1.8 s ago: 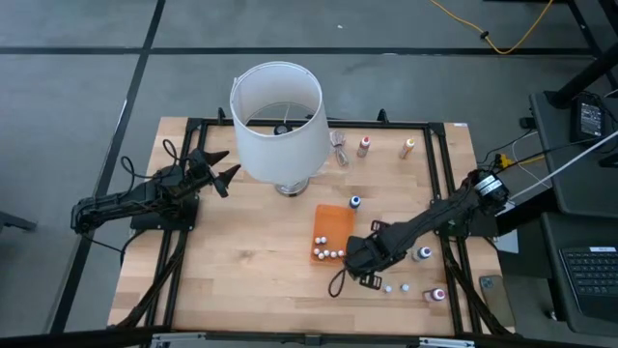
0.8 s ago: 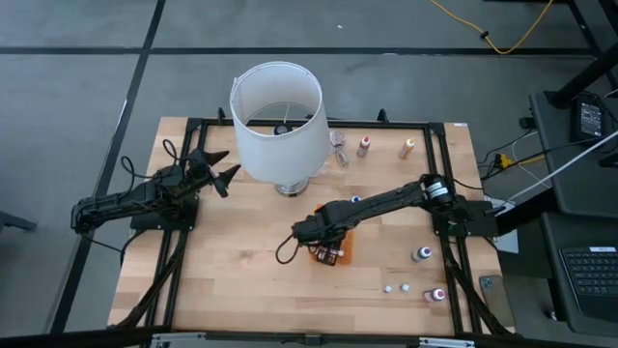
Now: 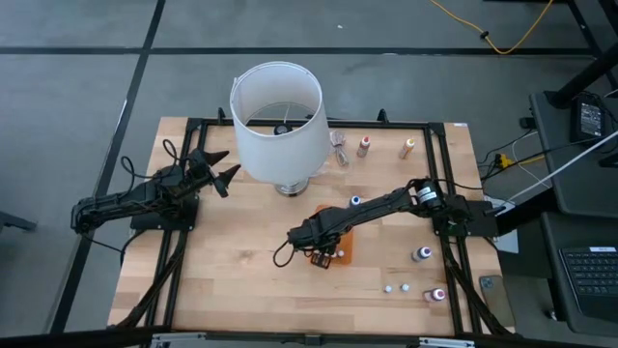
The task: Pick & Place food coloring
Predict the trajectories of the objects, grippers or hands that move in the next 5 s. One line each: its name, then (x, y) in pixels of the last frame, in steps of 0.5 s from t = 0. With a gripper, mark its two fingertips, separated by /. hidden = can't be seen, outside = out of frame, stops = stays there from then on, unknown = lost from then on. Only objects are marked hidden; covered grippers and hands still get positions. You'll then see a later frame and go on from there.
robot's right gripper: (328, 245)/(331, 238) (328, 244)/(332, 236) (338, 248)/(342, 234) (362, 267)/(368, 248) (385, 296)/(387, 276) (391, 300)/(393, 279) (388, 296)/(390, 277) (389, 290)/(389, 283) (383, 283)/(383, 278) (363, 262)/(364, 258) (342, 246)/(343, 242)

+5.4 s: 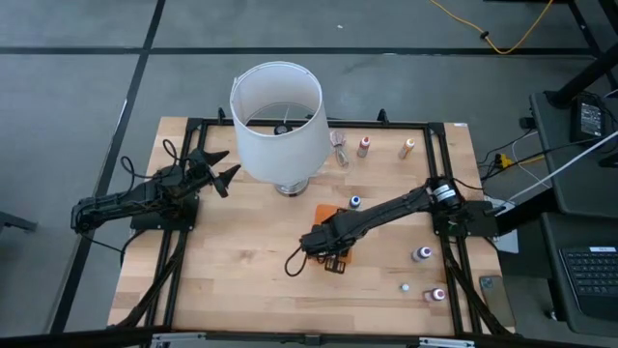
robot's right gripper: (339, 245)/(340, 241) (334, 248)/(335, 244) (336, 249)/(337, 243) (334, 249)/(337, 241) (338, 252)/(341, 240) (361, 272)/(364, 252) (379, 290)/(384, 270) (397, 290)/(404, 272) (402, 297)/(408, 279) (404, 292)/(407, 284) (402, 286)/(404, 281)

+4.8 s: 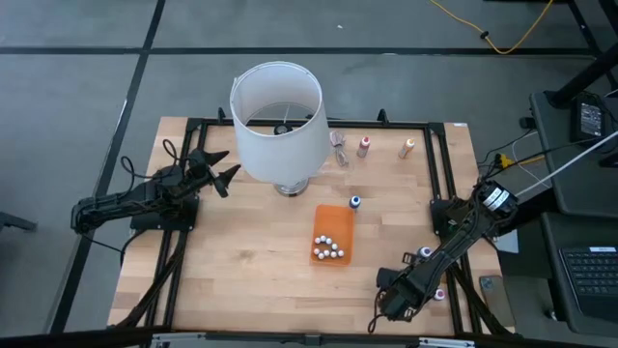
robot's right gripper: (404, 291)/(405, 287) (393, 277)/(394, 272) (363, 255)/(364, 250) (345, 241)/(346, 237) (343, 243)/(344, 239) (340, 244)/(342, 239) (340, 243)/(342, 238) (343, 245)/(346, 234) (339, 232)/(345, 221) (340, 223)/(347, 212) (348, 197)/(355, 187)

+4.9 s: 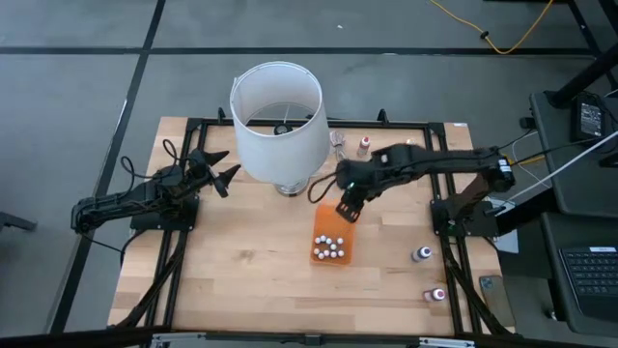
robot's right gripper: (345, 204)/(352, 193) (360, 170)/(368, 161) (384, 144)/(396, 139) (391, 140)/(409, 137) (401, 143)/(419, 142) (401, 143)/(418, 144) (399, 143)/(415, 144) (402, 145)/(413, 145) (400, 144)/(407, 144) (394, 143)/(401, 141) (393, 161)/(400, 158)

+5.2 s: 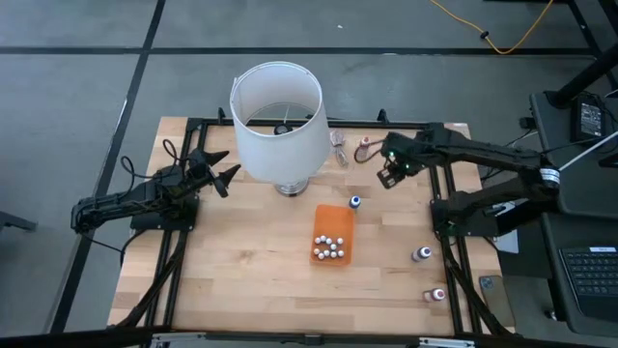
robot's right gripper: (393, 173)/(399, 169) (385, 210)/(390, 204) (345, 224)/(350, 217) (324, 219)/(329, 213) (322, 211)/(327, 204) (321, 212)/(326, 205) (320, 213)/(327, 202) (326, 207)/(337, 193) (357, 205)/(369, 190) (375, 164)/(390, 152) (371, 138)/(388, 132)

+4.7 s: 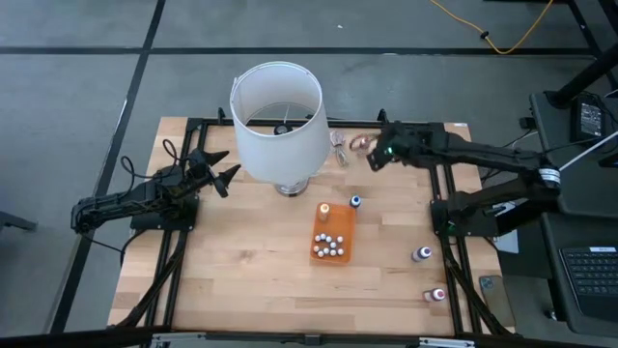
robot's right gripper: (376, 149)/(393, 140) (364, 133)/(382, 129) (360, 138)/(377, 134) (358, 142)/(373, 137) (362, 143)/(369, 141) (365, 145)/(371, 143) (382, 160)/(389, 156) (399, 205)/(405, 200) (371, 223)/(375, 216) (340, 222)/(344, 214) (333, 218)/(336, 210)

